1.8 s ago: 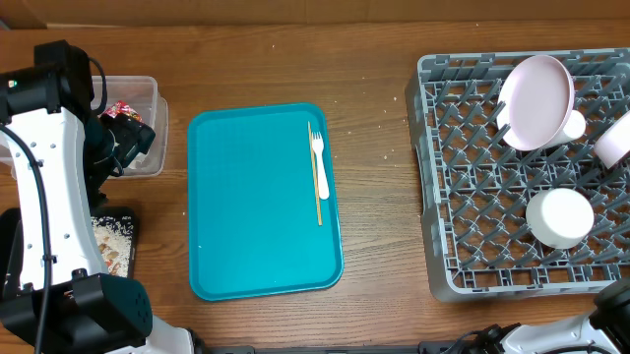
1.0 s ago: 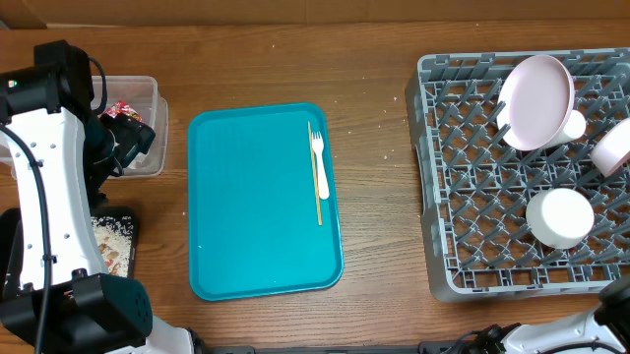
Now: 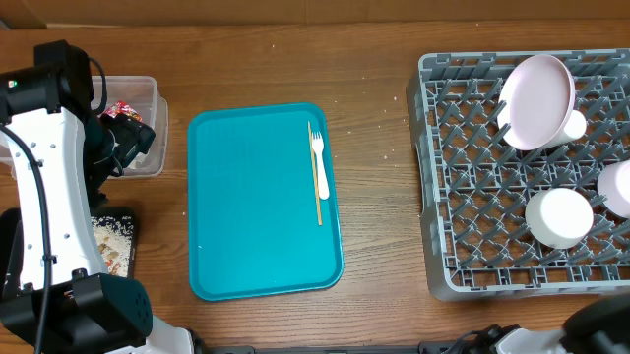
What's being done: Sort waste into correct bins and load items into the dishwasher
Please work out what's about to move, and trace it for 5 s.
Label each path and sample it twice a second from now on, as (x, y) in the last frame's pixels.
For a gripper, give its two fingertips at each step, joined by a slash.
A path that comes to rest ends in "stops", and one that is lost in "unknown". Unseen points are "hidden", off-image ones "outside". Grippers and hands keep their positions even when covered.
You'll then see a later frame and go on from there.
wooden chopstick: (315, 173) (315, 173) (315, 173) (315, 173) (315, 173) (310, 176) (306, 179) (340, 169) (426, 131) (432, 134) hidden
robot's right gripper: outside (476, 68)/(504, 83) (285, 152)/(318, 147) (286, 161)/(318, 155) (290, 161)/(321, 156) (285, 169)/(315, 162) (302, 163)/(304, 163) (309, 148)/(309, 148) (461, 94)/(461, 94) (442, 110)/(469, 111) (334, 110)/(368, 107)

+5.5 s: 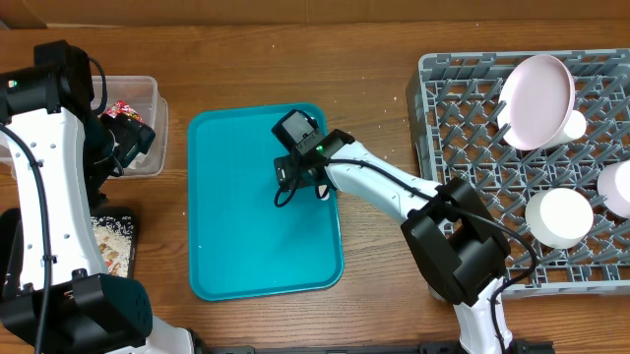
white plastic fork: (320, 166) (317, 167) (309, 170) (297, 174) (281, 179) (270, 183) (270, 183) (275, 187) (276, 187) (279, 189) (282, 191)
robot's right gripper: (289, 175)/(325, 165) (289, 174)/(327, 164) (301, 171)/(313, 168) (304, 170)/(304, 170) (276, 173)/(297, 170) (268, 165)/(292, 168) (267, 169)/(290, 173) (287, 167)/(308, 171) (277, 176)/(297, 186) (283, 177)/(298, 186) (304, 171)/(317, 180)

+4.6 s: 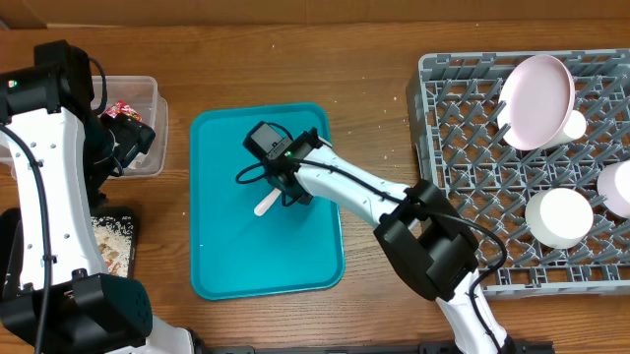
white plastic fork: (280, 190) (283, 192) (285, 193) (286, 192) (288, 192) (352, 158) (459, 103) (447, 129) (443, 143) stops
robot's right gripper: (291, 178)/(305, 186) (296, 172)/(309, 182) (274, 181)/(296, 197) (285, 180)/(298, 191) (297, 182)/(300, 185) (328, 157)/(331, 159) (479, 84)/(480, 84) (444, 106)/(479, 104) (460, 103)/(510, 119) (477, 211)/(528, 229) (465, 235)/(504, 265)

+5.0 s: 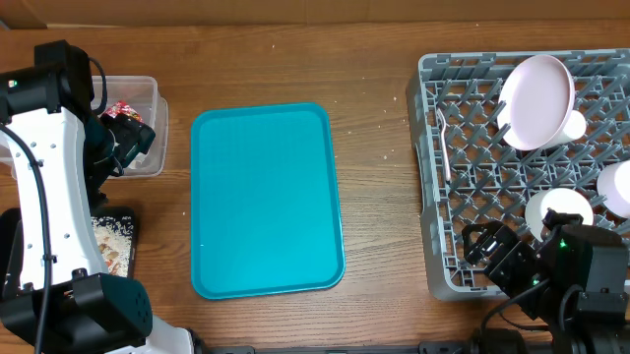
robot's left gripper: (108, 198)/(144, 153) (108, 198)/(144, 153) (108, 198)/(144, 153) (108, 198)/(144, 153) (108, 198)/(144, 153) (108, 198)/(144, 153) (108, 198)/(144, 153) (108, 198)/(144, 153) (112, 186)/(157, 149) (161, 175)/(208, 163) (188, 207)/(234, 210)
robot's right gripper: (465, 235)/(504, 265) (471, 225)/(509, 255) (457, 196)/(498, 200) (447, 198)/(489, 189) (450, 197)/(494, 192) (446, 201)/(495, 195) stops

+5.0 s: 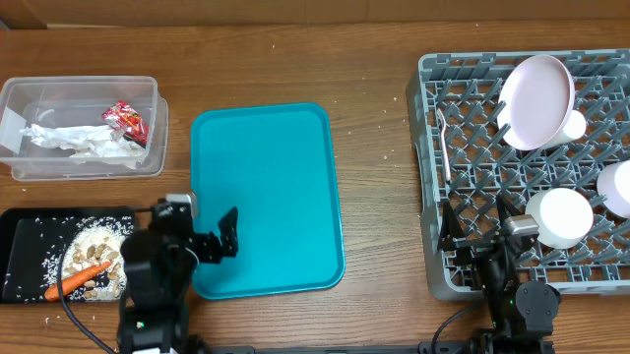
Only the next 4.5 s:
robot's left gripper: (188, 207)/(234, 210) (193, 210)/(240, 219) (185, 204)/(236, 214) (185, 204)/(236, 215) (185, 204)/(236, 215) (174, 203)/(228, 213) stops

